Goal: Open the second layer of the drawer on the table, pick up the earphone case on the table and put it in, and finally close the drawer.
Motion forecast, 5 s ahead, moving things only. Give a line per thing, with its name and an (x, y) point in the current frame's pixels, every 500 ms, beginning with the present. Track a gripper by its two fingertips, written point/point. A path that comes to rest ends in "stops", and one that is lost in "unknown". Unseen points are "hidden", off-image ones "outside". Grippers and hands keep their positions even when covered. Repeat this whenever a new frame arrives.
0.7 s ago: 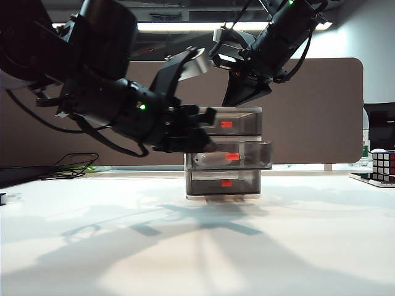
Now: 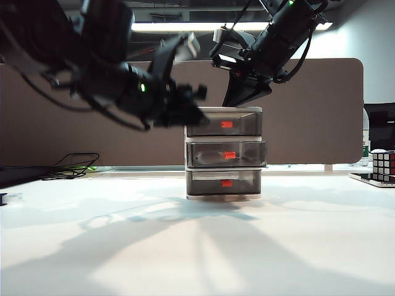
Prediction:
robot's left gripper: (207, 122)/(209, 122) (210, 148)/(212, 148) (207, 159)/(209, 159) (198, 148)/(200, 148) (205, 133)/(207, 133) (90, 52)/(93, 52) (53, 58)/(56, 59) (40, 72)/(43, 72) (29, 91)/(32, 91) (19, 96)/(22, 96) outside
robot's right gripper: (226, 108)/(226, 108) (226, 109)/(226, 109) (226, 109)/(226, 109) (227, 109)/(227, 109) (227, 109)/(227, 109) (235, 85)/(235, 85) (266, 3)/(266, 3) (320, 24)/(320, 24) (351, 82)/(351, 82) (375, 97)/(375, 97) outside

